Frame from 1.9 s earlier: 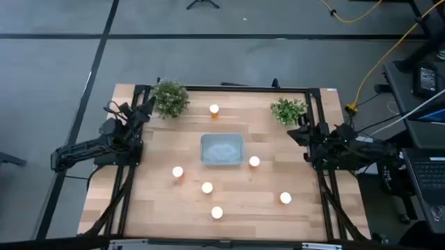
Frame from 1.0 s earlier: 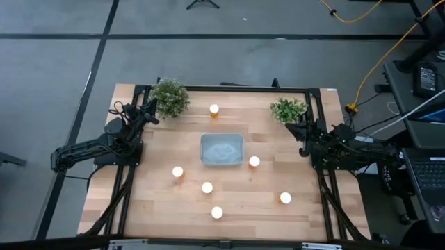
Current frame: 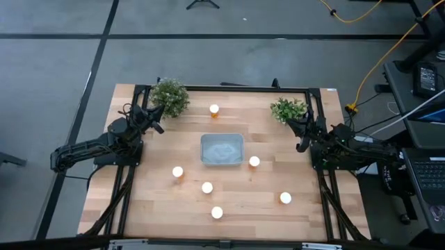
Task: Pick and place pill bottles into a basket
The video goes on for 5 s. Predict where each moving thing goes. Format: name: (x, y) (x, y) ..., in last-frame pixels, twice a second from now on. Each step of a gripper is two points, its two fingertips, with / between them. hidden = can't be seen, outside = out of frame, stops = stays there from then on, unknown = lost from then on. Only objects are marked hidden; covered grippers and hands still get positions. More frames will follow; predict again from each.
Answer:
robot's left gripper: (165, 106)/(165, 106) (163, 104)/(163, 104) (163, 102)/(163, 102) (163, 105)/(163, 105) (179, 93)/(179, 93) (221, 103)/(221, 106) (210, 97)/(213, 107) (208, 102)/(212, 114) (209, 103)/(214, 116) stops
robot's right gripper: (287, 119)/(287, 119) (287, 119)/(287, 119) (287, 119)/(287, 119) (287, 120)/(287, 120) (273, 112)/(273, 112) (272, 107)/(272, 107) (279, 108)/(279, 108) stops

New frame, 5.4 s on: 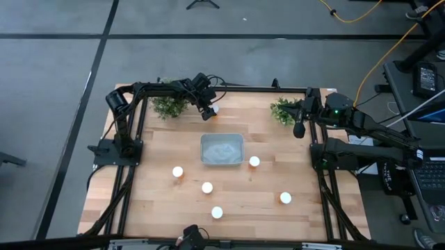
orange pill bottle with white cap: (214, 111) (214, 111) (214, 111) (218, 108) (224, 105) (221, 119) (214, 131) (214, 133) (215, 141) (216, 145) (217, 146)
robot's left gripper: (212, 105)/(216, 115) (214, 108)/(217, 118) (215, 109)/(217, 116) (216, 108)/(218, 114) (225, 98)/(226, 105) (222, 117)/(220, 125) (216, 132)/(214, 141) (215, 128)/(215, 137) (217, 140)/(217, 148) (218, 143)/(218, 152) (217, 138)/(218, 148)

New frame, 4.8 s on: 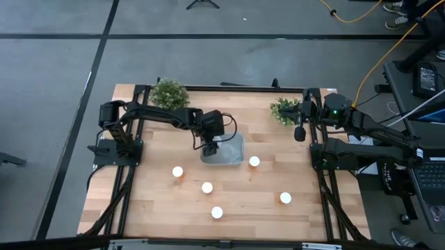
robot's left gripper: (217, 139)/(218, 148) (220, 135)/(221, 146) (240, 126)/(239, 138) (245, 107)/(243, 123) (194, 117)/(195, 132) (181, 142)/(180, 158) (179, 158)/(180, 173) (174, 164)/(178, 178) stops

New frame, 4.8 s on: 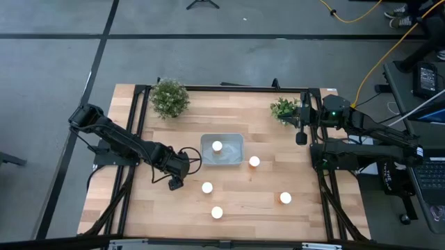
orange pill bottle with white cap: hidden hidden hidden hidden (204, 157) (218, 144) (233, 136) (233, 138) (233, 140) hidden (233, 142)
robot's left gripper: (176, 165)/(180, 179) (179, 168)/(182, 179) (179, 170)/(182, 179) (184, 168)/(186, 176) (203, 152)/(205, 161) (217, 139)/(218, 148) (233, 132)/(233, 141) (236, 135)/(236, 143) (234, 137)/(234, 146) (239, 133)/(239, 144) (251, 119)/(253, 132)

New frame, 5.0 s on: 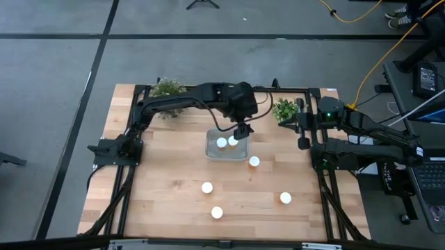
robot's left gripper: (251, 119)/(253, 132) (242, 116)/(242, 132) (201, 99)/(205, 117) (179, 68)/(188, 85) (178, 66)/(188, 82) (178, 67)/(188, 83) (179, 68)/(188, 84) (186, 75)/(194, 92) (185, 72)/(193, 88) stops
robot's right gripper: (278, 126)/(278, 126) (269, 147)/(266, 140) (254, 155)/(251, 139) (254, 167)/(254, 151) (253, 166)/(254, 151) (254, 168)/(255, 154) (253, 169)/(254, 154) (252, 167)/(253, 153) (252, 167)/(253, 153) (253, 167)/(254, 157) (252, 168)/(253, 158)

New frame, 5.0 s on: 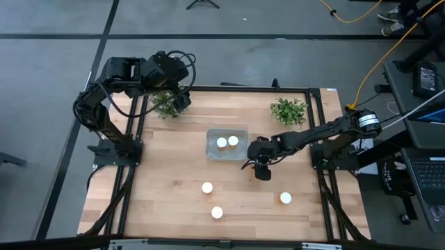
orange pill bottle with white cap: (254, 162) (254, 162) (251, 158) (248, 154) hidden (236, 151) stops
robot's right gripper: (252, 168)/(253, 158) (252, 167)/(252, 159) (254, 167)/(254, 159) (246, 160)/(246, 151) (239, 152)/(238, 144) (239, 158)/(238, 150) (239, 158)/(238, 150) (236, 155)/(235, 147) (239, 157)/(239, 149) (238, 159)/(237, 151) (239, 161)/(239, 149)

